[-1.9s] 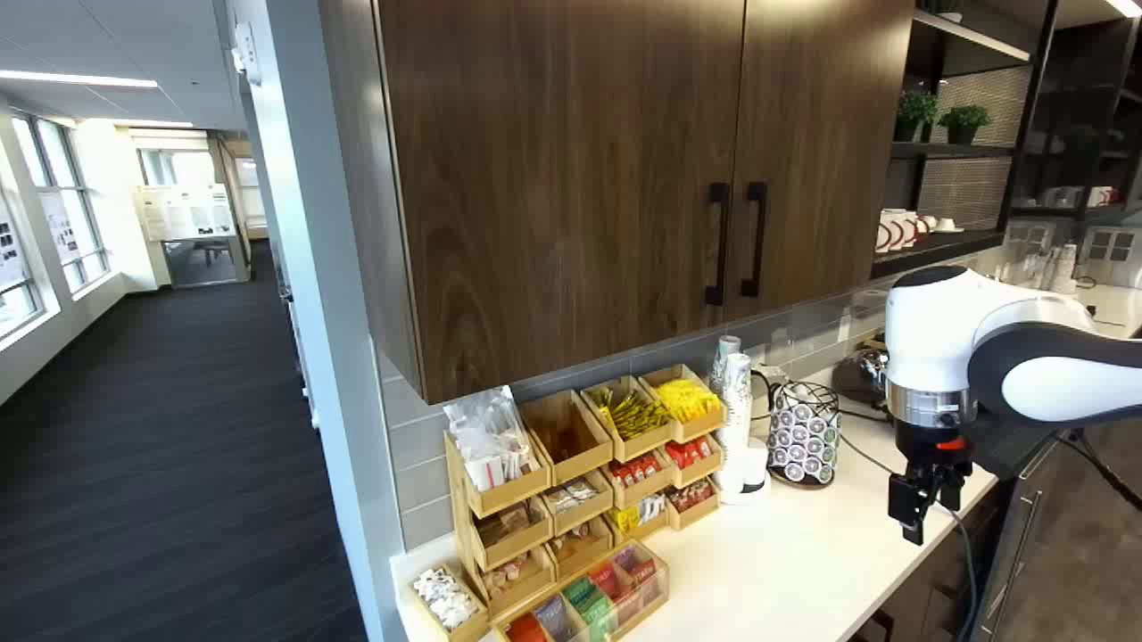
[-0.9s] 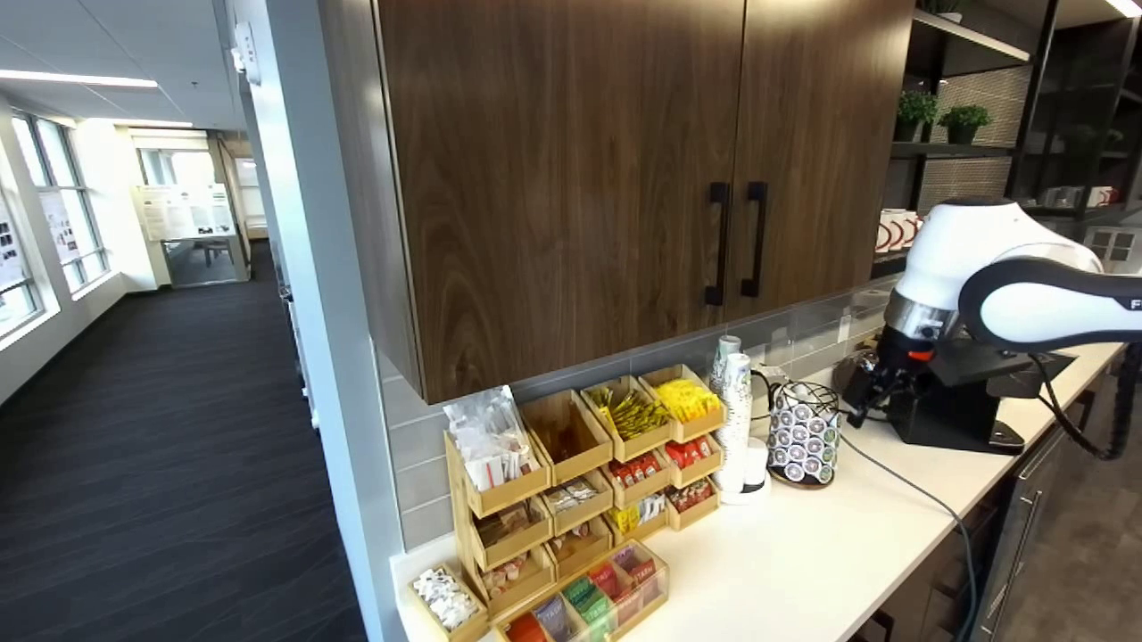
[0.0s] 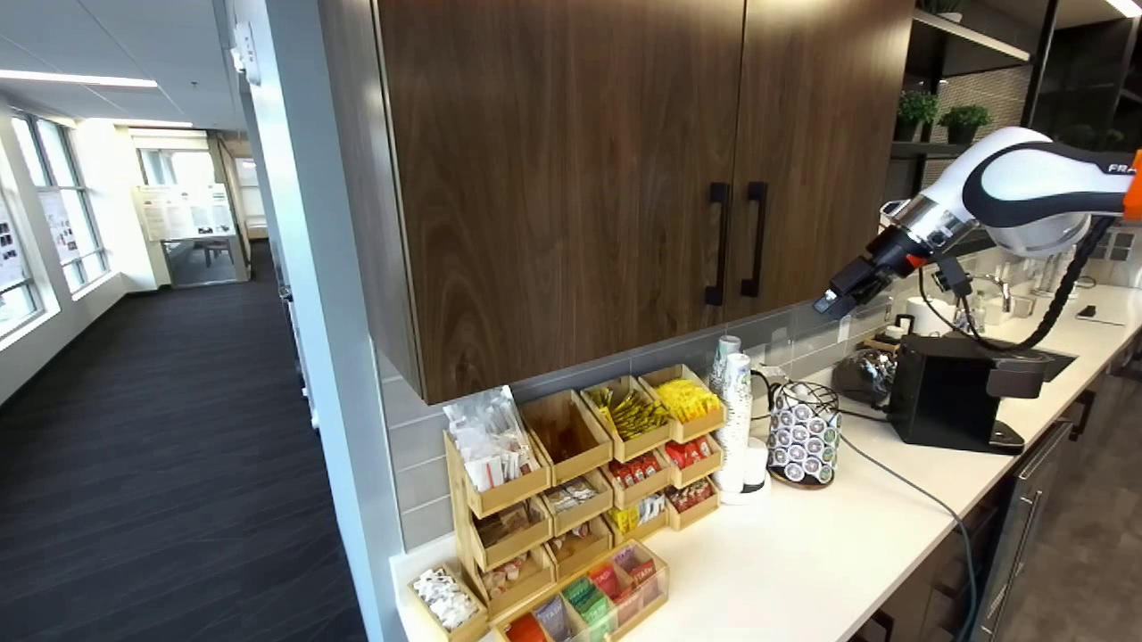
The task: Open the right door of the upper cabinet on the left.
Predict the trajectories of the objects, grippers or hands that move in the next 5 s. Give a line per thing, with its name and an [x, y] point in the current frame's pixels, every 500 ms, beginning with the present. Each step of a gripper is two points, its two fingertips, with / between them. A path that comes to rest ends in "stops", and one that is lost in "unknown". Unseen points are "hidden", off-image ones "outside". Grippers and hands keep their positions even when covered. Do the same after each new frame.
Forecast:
gripper: [833, 315]/[818, 311] [828, 313]/[815, 308] [816, 290]/[811, 284] [785, 273]/[785, 265] [782, 271]/[782, 263] [776, 265]/[779, 258] [775, 258]/[780, 251] [764, 258]/[771, 248] [764, 255]/[773, 245] stops

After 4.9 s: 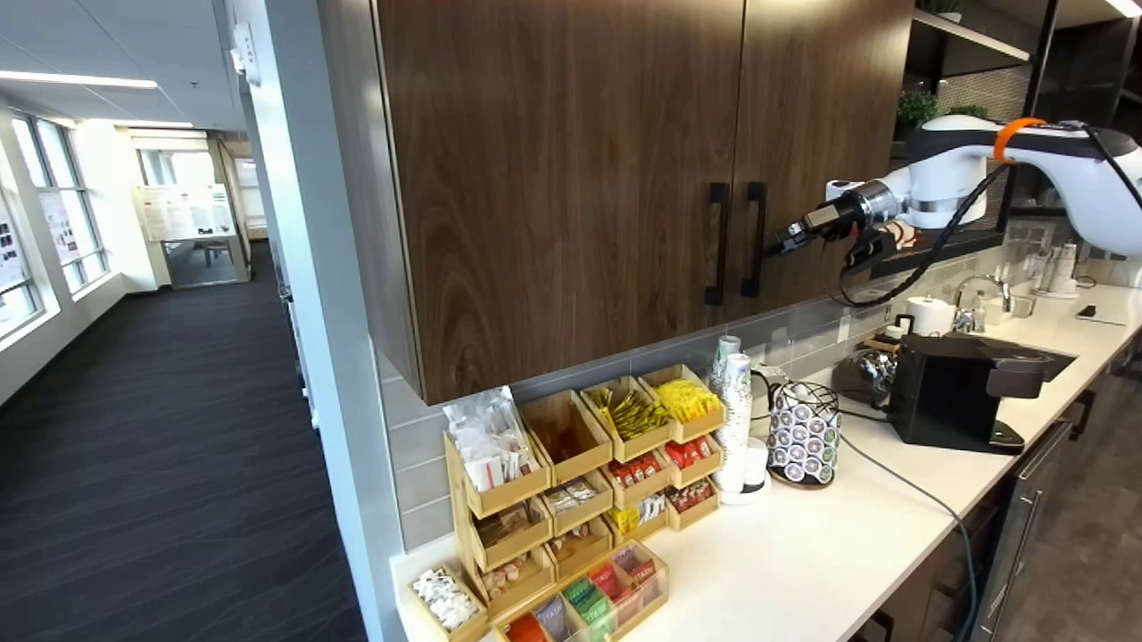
dark wooden cabinet door: [816, 143] [816, 143] [817, 143] [819, 143] [833, 145] [849, 147] [870, 149] [904, 152] [924, 153] [934, 153] [939, 153]
gripper: [760, 255]/[776, 240] [755, 254]/[770, 241] [746, 258]/[760, 247] [748, 259]/[753, 254] [761, 261]/[766, 257] [786, 264]/[793, 260] [844, 271]/[854, 267] [908, 276]/[919, 272] [931, 277]/[943, 272] [956, 277]/[968, 272] [971, 260]/[997, 249]

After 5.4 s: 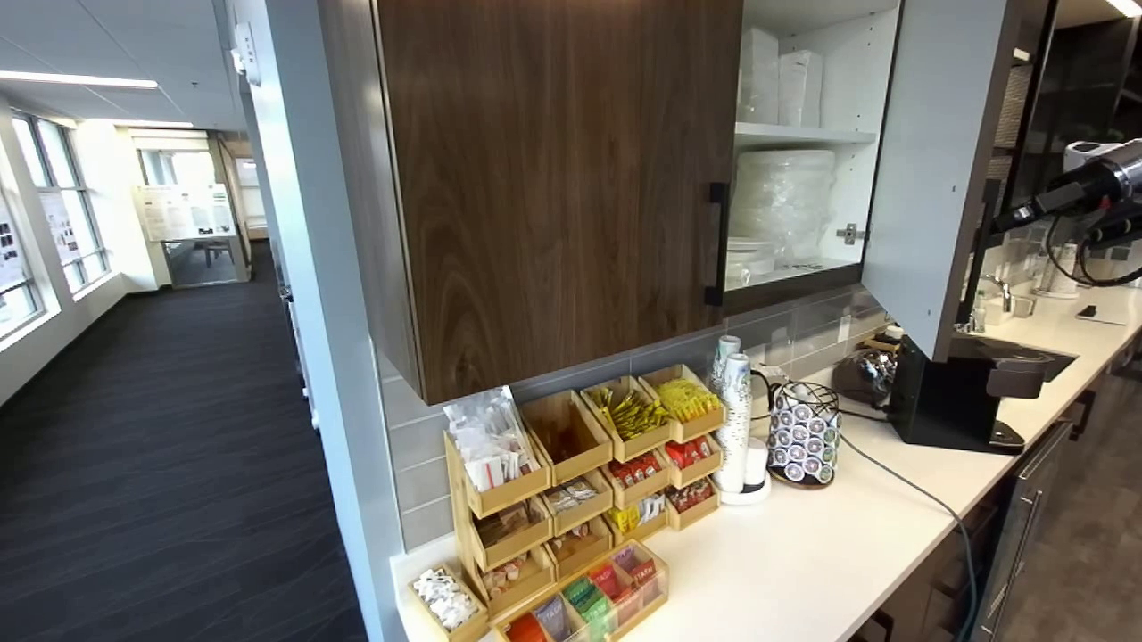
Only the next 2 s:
gripper: [972, 238]/[994, 227] [983, 226]/[1001, 217] [986, 225]/[1005, 215] [1048, 228]/[1075, 216] [1095, 231]/[1132, 218]

